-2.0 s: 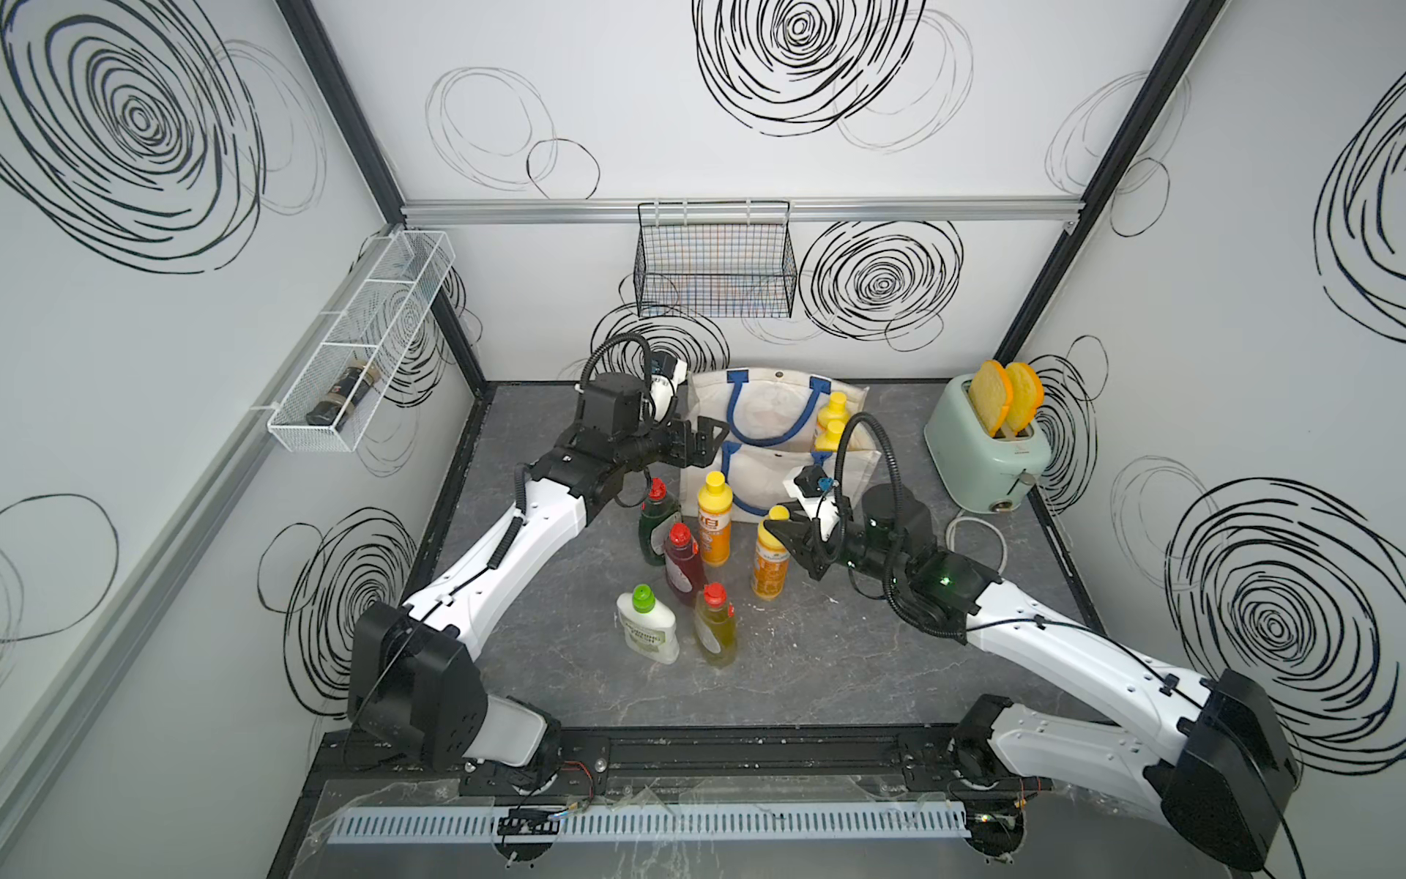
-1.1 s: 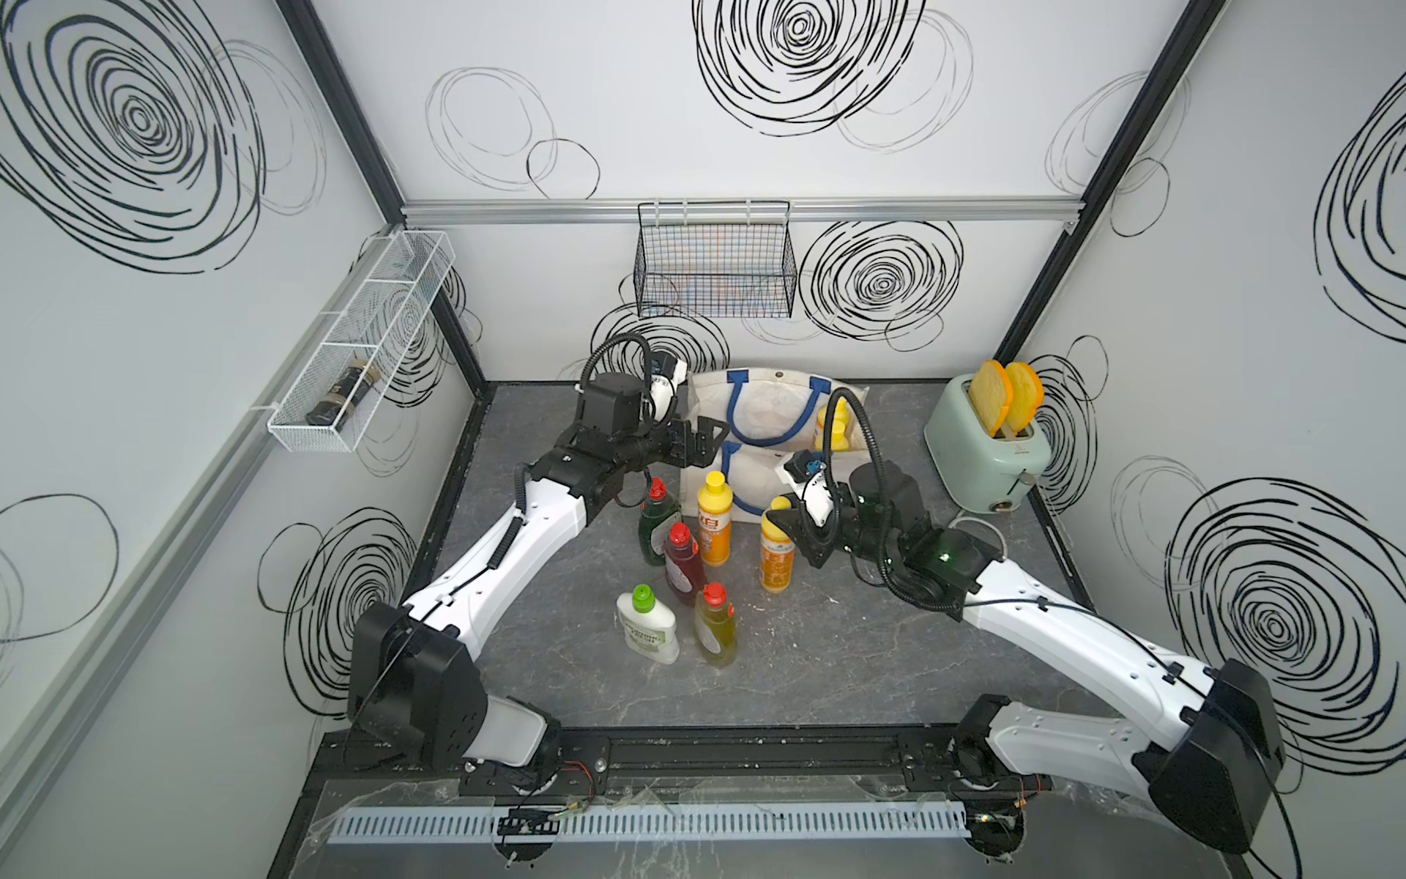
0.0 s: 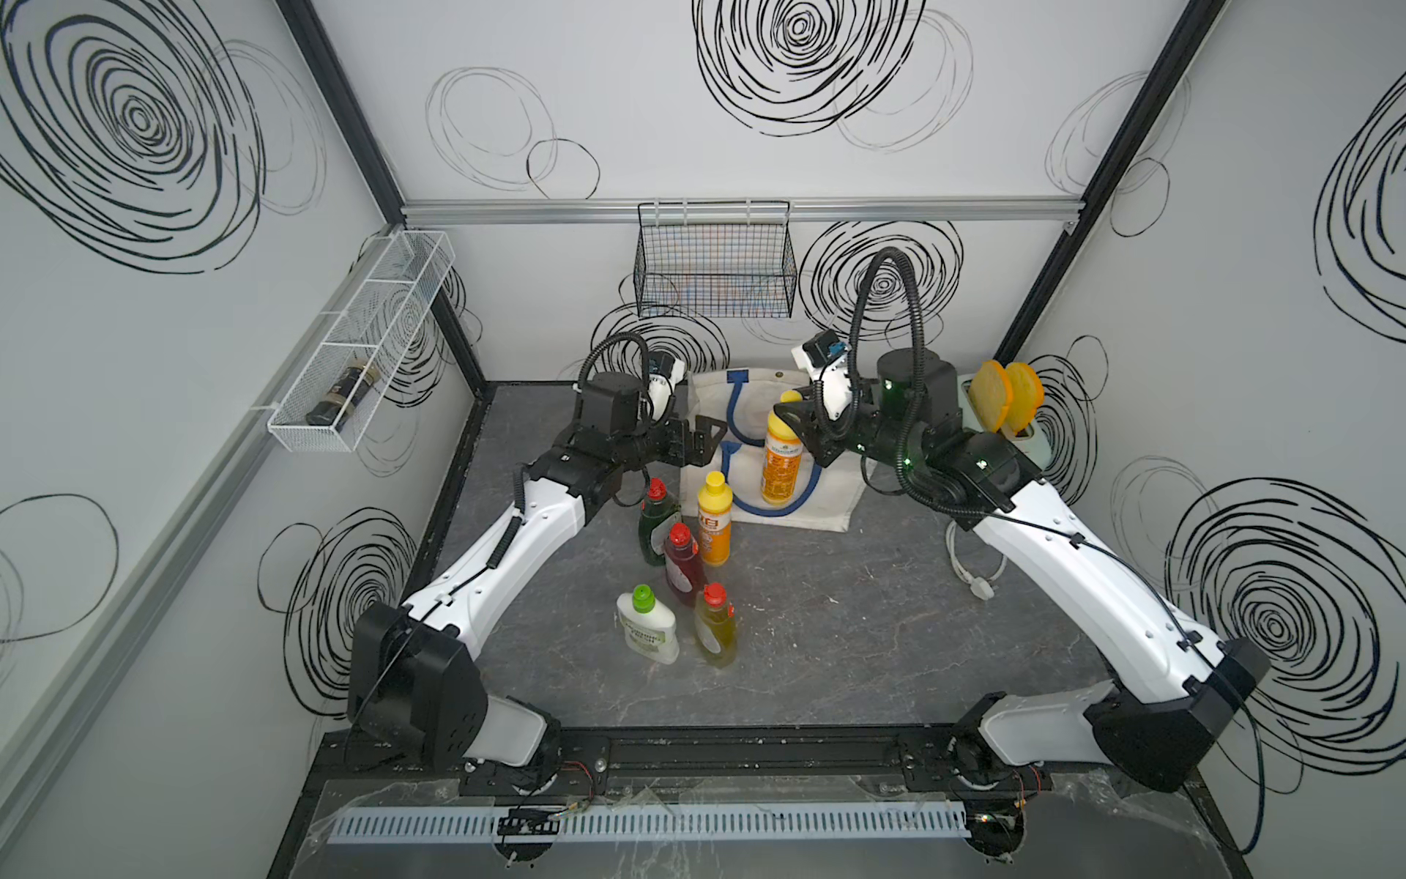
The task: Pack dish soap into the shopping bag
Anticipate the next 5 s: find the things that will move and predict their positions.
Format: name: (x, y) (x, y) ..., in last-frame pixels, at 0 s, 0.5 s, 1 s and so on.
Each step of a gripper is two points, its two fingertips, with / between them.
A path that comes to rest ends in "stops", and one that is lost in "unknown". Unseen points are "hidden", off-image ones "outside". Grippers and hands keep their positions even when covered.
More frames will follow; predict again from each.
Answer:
orange dish soap bottle with yellow cap: (782, 448) (795, 404) (804, 369) (812, 365) (806, 381) (805, 403) (804, 415) (802, 423) stops
robot's right gripper: (777, 408)/(791, 396) (786, 350)/(801, 339) (800, 313)/(816, 303) (803, 306)/(819, 297) (797, 326)/(812, 318) (801, 348)/(816, 341) (802, 366)/(815, 359) (802, 375)/(816, 369) (799, 386)/(812, 379) stops

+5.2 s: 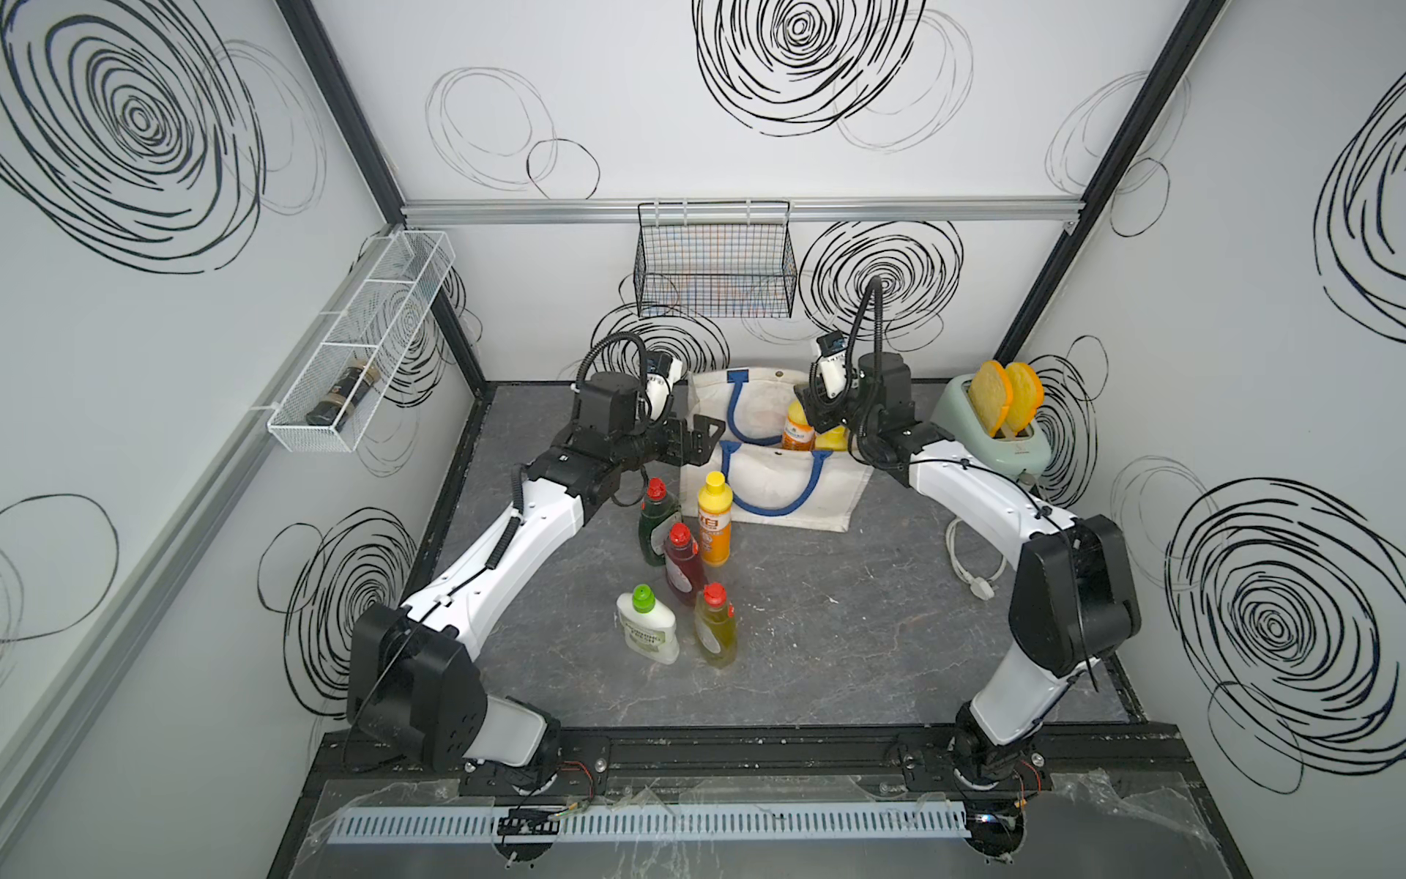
robot's right gripper: (797, 389)/(822, 377) (801, 388)/(833, 373) (800, 385)/(839, 367) (769, 411)/(808, 381) (744, 486)/(769, 455) (722, 502)/(748, 466) (708, 507)/(732, 472) (702, 497)/(723, 465) (701, 492)/(715, 470) stops

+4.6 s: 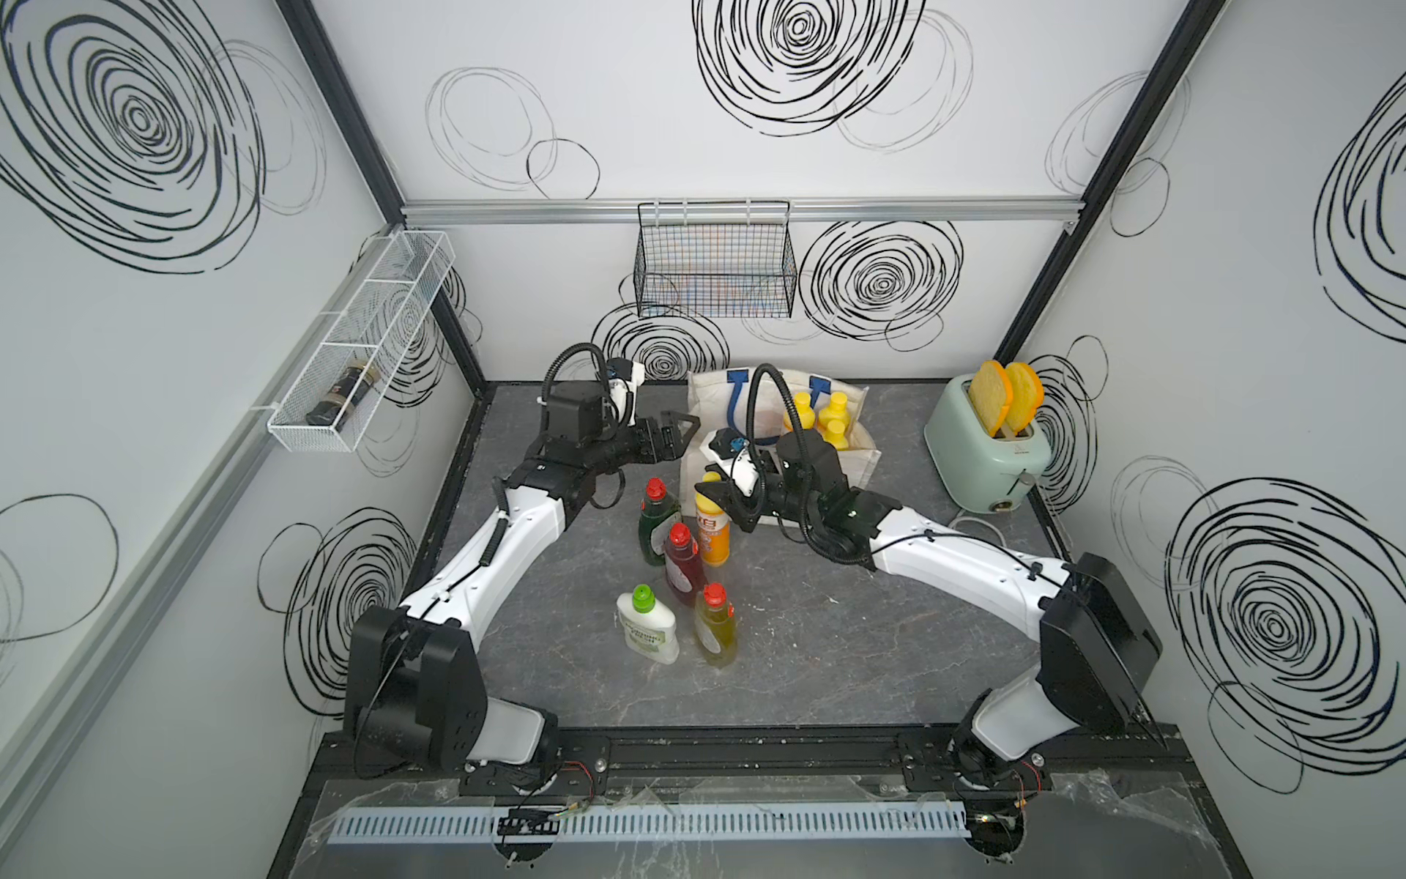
orange dish soap bottle with yellow cap: (714, 519) (714, 519) (716, 519) (736, 509) (757, 475) (778, 434) (787, 410) (794, 387) (797, 389) (799, 402) (801, 421)
robot's right gripper: (697, 488)/(706, 472) (698, 487)/(708, 471) (700, 486)/(709, 472) (717, 481)/(727, 467) (744, 440)/(756, 428) (761, 379)/(775, 367) (773, 347)/(789, 337) (782, 308)/(799, 298) (794, 301)/(811, 292) (784, 341)/(799, 332) (793, 364)/(808, 356)

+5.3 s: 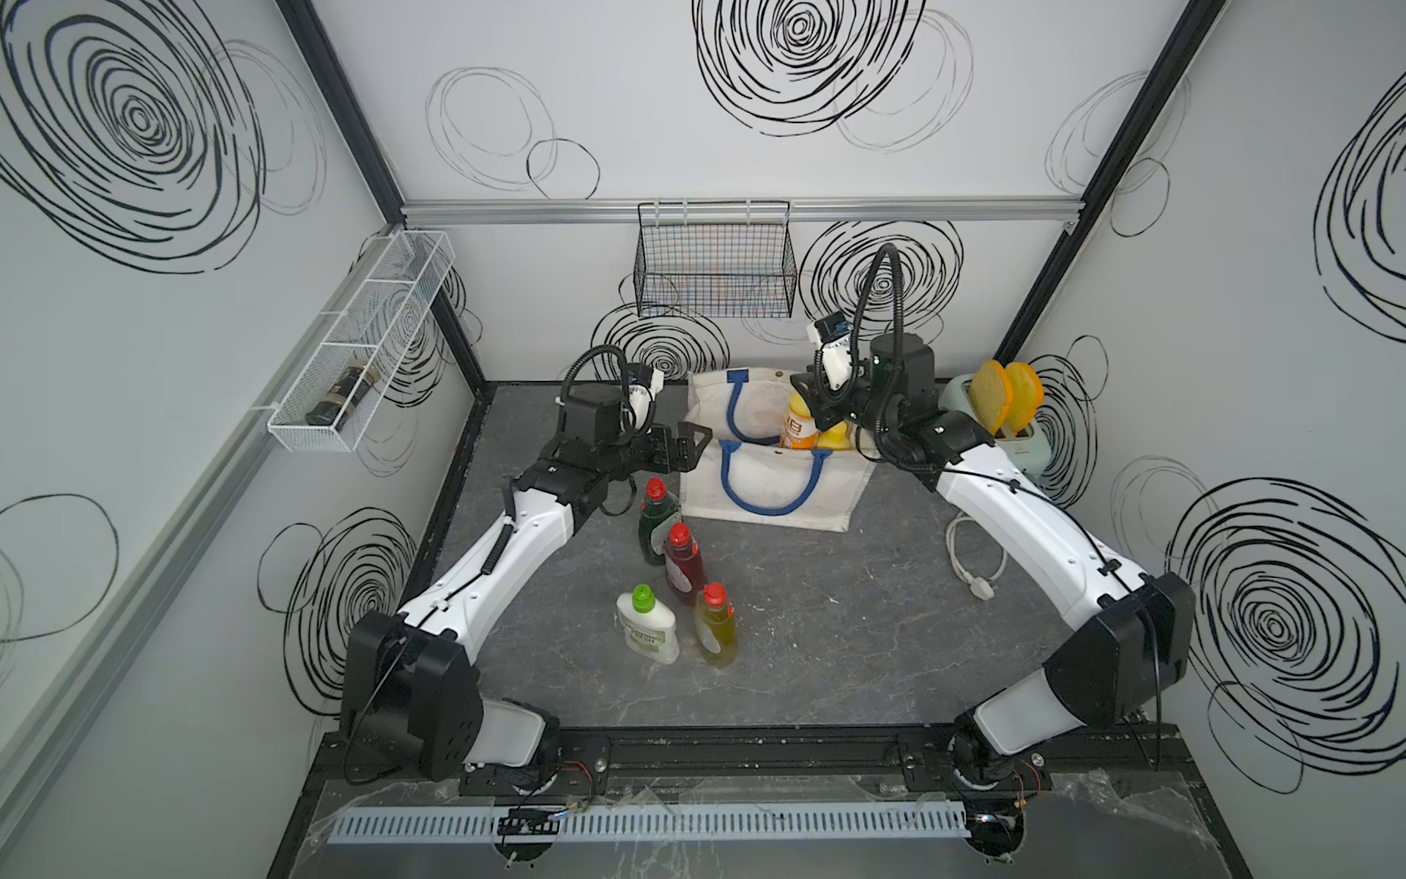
robot's right gripper: (794, 377)/(808, 369) (795, 389)/(810, 381) (792, 399)/(805, 392) (789, 408)/(802, 401) (789, 406)/(803, 399) (788, 406)/(811, 395) (784, 409)/(813, 395) (767, 410)/(805, 385) (722, 526)/(757, 485) (704, 604)/(736, 563) (702, 611)/(729, 581)

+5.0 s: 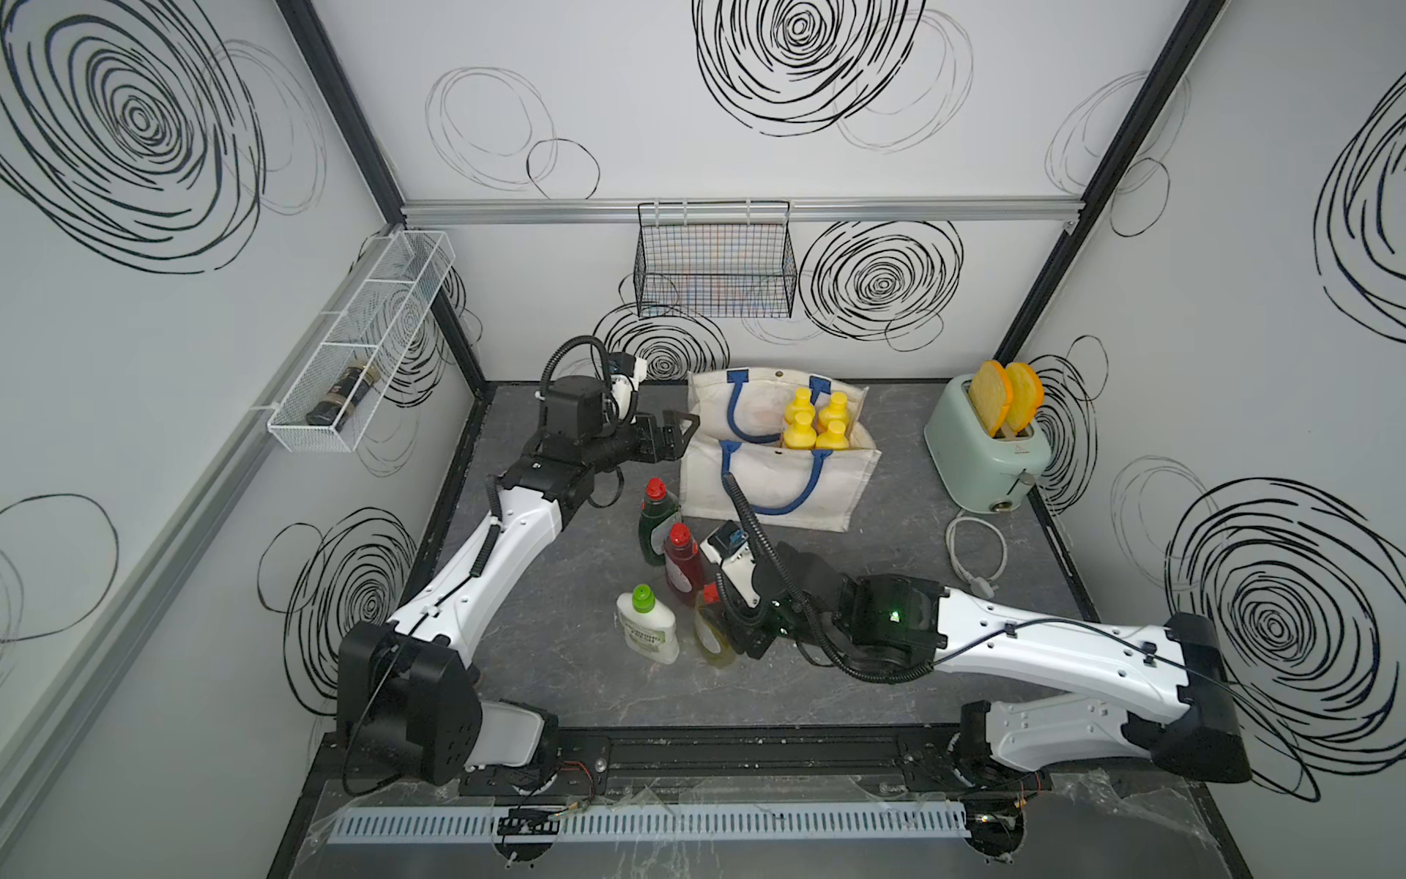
yellow-green dish soap bottle with red cap: (716, 626) (716, 626) (716, 625) (726, 611) (746, 583) (751, 532) (751, 479) (753, 437) (772, 395) stops
robot's right gripper: (702, 611)/(728, 582) (703, 607)/(722, 586) (707, 599)/(721, 584) (710, 593)/(723, 579) (740, 562)/(755, 550) (749, 491)/(764, 479) (747, 447)/(763, 435) (752, 394)/(769, 383) (767, 347)/(785, 337) (763, 339)/(780, 330) (757, 342)/(774, 334)

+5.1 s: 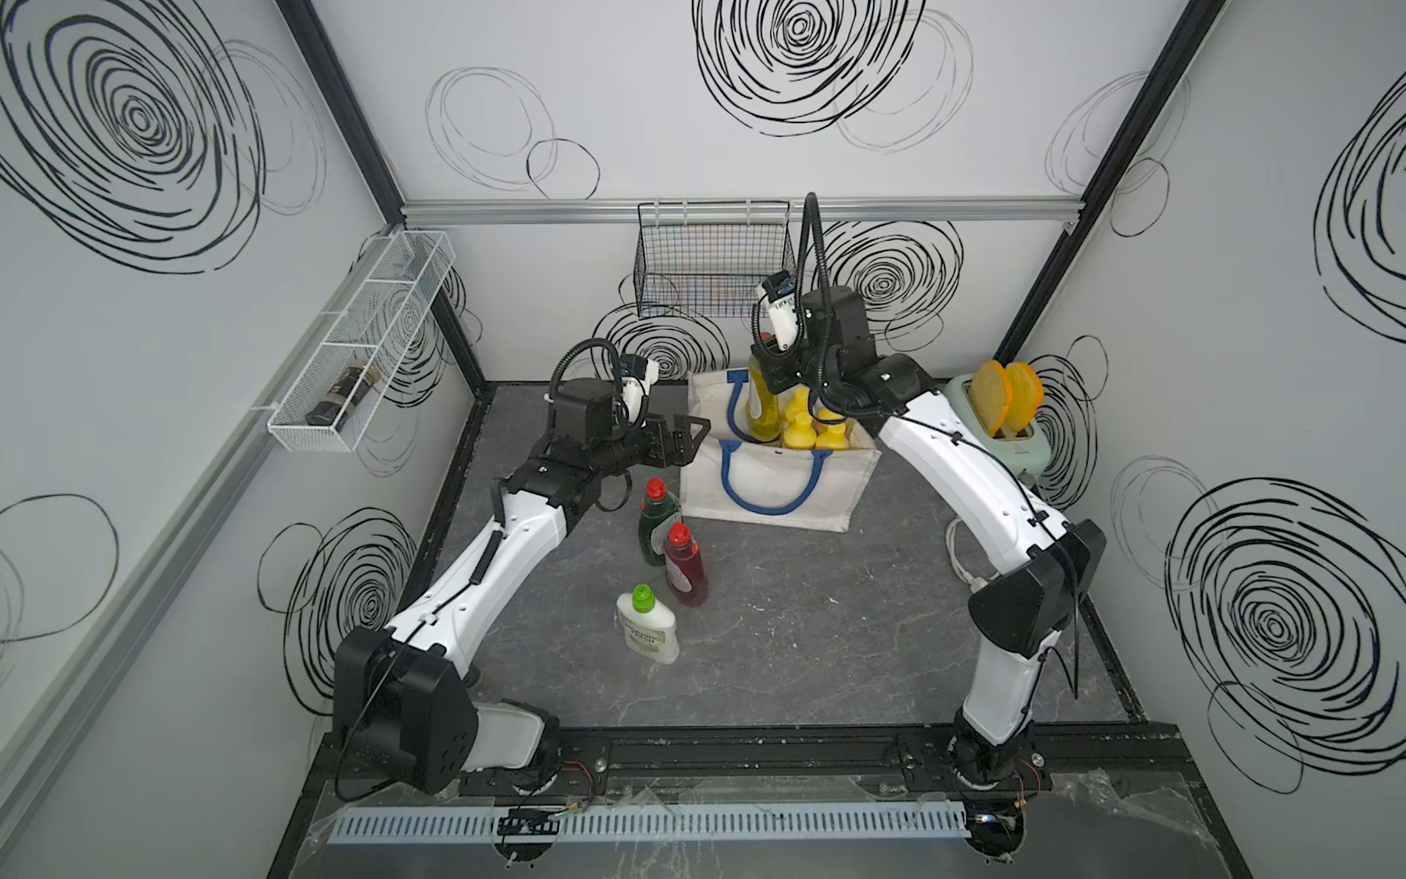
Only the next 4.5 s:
yellow-green dish soap bottle with red cap: (762, 396) (769, 422) (771, 441) (771, 446) stops
robot's right gripper: (757, 347)/(773, 339) (761, 370)/(777, 364) (763, 386)/(779, 381) (760, 393)/(776, 389) (764, 396)/(779, 392) (764, 391)/(779, 387) (763, 404)/(778, 400) (765, 405)/(779, 401) (764, 403)/(792, 394) (761, 393)/(794, 383)

